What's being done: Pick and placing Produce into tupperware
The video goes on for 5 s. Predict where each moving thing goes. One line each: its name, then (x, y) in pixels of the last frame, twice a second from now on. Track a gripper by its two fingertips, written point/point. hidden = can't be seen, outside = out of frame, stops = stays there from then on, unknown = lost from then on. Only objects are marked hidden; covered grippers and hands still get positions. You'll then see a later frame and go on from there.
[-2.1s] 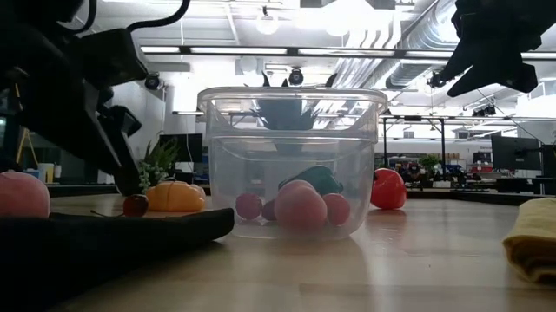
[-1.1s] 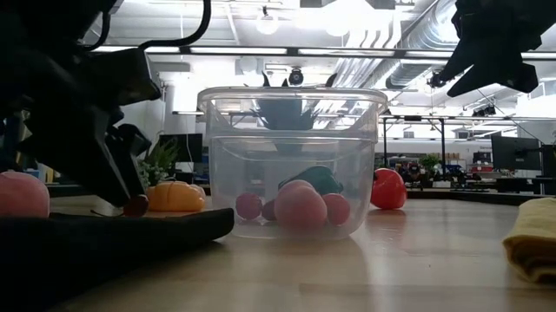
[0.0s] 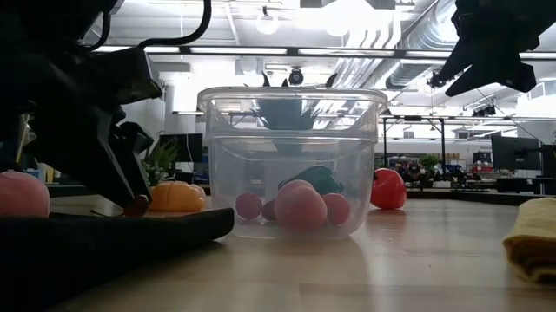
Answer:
dark red cherry: (135, 206) (135, 206) (135, 206) (137, 192) (142, 170) (155, 140) (173, 103) (205, 81) (239, 62) (274, 43) (272, 87)
robot's left gripper: (156, 205)/(142, 206) (151, 216)/(136, 219) (151, 216)/(138, 218) (146, 215)/(139, 215) (152, 190)/(143, 189) (168, 152)/(161, 152) (182, 119)/(177, 119) (209, 86)/(204, 85) (257, 74)/(255, 70) (282, 63)/(279, 54) (284, 122)/(282, 116)

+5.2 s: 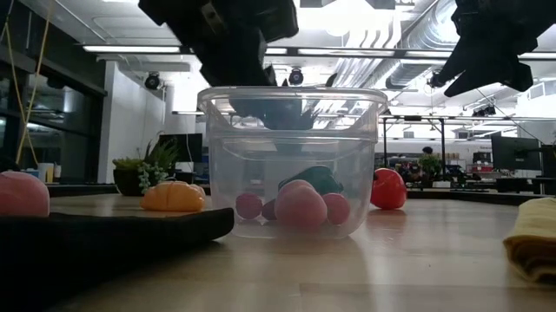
dark red cherry: (271, 105) (250, 172) (257, 201) (263, 209) stops
robot's left gripper: (287, 132)/(285, 127) (296, 128)/(295, 119) (287, 104)/(286, 91) (227, 67)/(224, 58) (177, 83)/(174, 76) (159, 108)/(159, 104) (176, 124)/(171, 121) (182, 160)/(173, 154) (181, 171)/(170, 165) (184, 180)/(173, 174) (184, 180)/(170, 173)

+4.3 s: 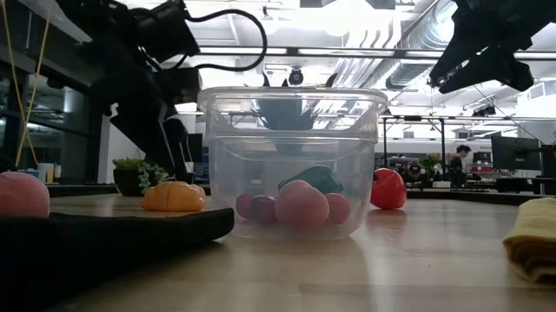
orange toy croissant: (173, 198) (173, 198) (173, 198) (173, 198) (173, 198) (173, 198) (174, 197) (174, 197) (182, 177) (198, 147) (203, 125)
robot's left gripper: (185, 177)/(175, 170) (184, 180)/(171, 173) (183, 189)/(170, 184) (183, 196)/(169, 190) (183, 206)/(168, 202) (184, 205)/(170, 202) (182, 205)/(173, 203) (182, 205)/(173, 203) (190, 187)/(182, 183) (205, 159)/(198, 154) (208, 138)/(201, 131)

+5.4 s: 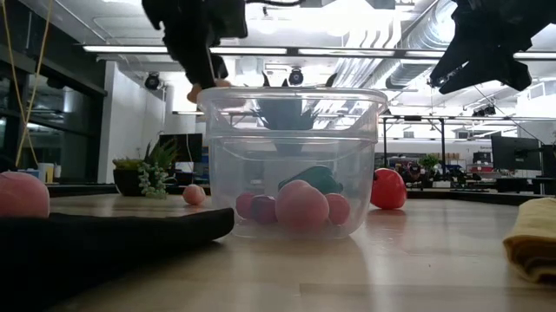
orange toy croissant: (216, 94) (226, 55) (252, 3) (273, 10) (277, 52) (287, 67) (294, 83) (297, 101) (297, 120) (295, 127) (277, 167)
robot's left gripper: (220, 108)/(214, 97) (232, 75)/(228, 55) (259, 29)/outside (277, 32)/(274, 8) (283, 75)/(278, 57) (292, 100)/(286, 85) (299, 98)/(294, 82) (304, 115)/(297, 105) (301, 137)/(293, 131) (300, 144)/(292, 137) (300, 144)/(290, 135)

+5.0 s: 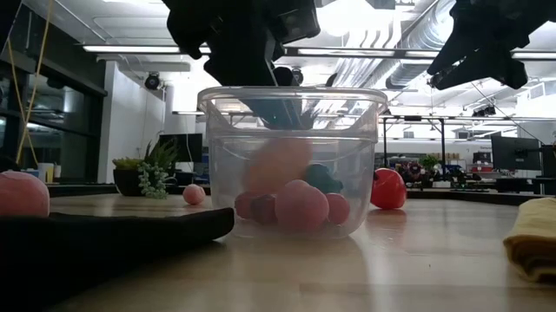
dark red cherry: (263, 209) (249, 211) stops
orange toy croissant: (277, 167) (283, 184) stops
robot's left gripper: (300, 144)/(290, 135) (297, 143)/(290, 134) (283, 107)/(279, 100) (238, 91)/(236, 88) (211, 57)/(211, 55) (179, 69)/(180, 67) (149, 128)/(152, 126) (157, 140)/(159, 138) (168, 136)/(169, 132) (181, 165)/(181, 164) (189, 175)/(189, 175)

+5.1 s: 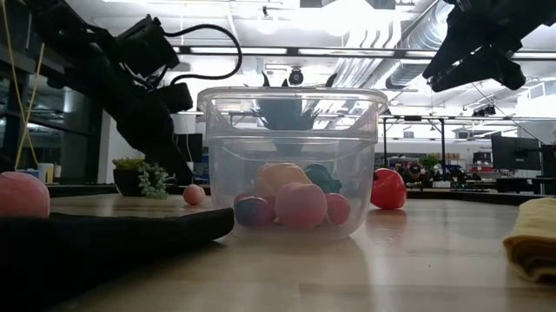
small pink lychee: (194, 195) (194, 195) (194, 195) (194, 195) (194, 195) (194, 187) (193, 169) (193, 122) (193, 59) hidden hidden
robot's left gripper: (189, 175)/(190, 174) (198, 178)/(199, 180) (196, 194)/(195, 197) (197, 193)/(198, 196) (199, 200)/(200, 201) (199, 200)/(200, 201) (198, 188)/(199, 186) (202, 132)/(203, 125) (205, 69)/(203, 54) outside outside

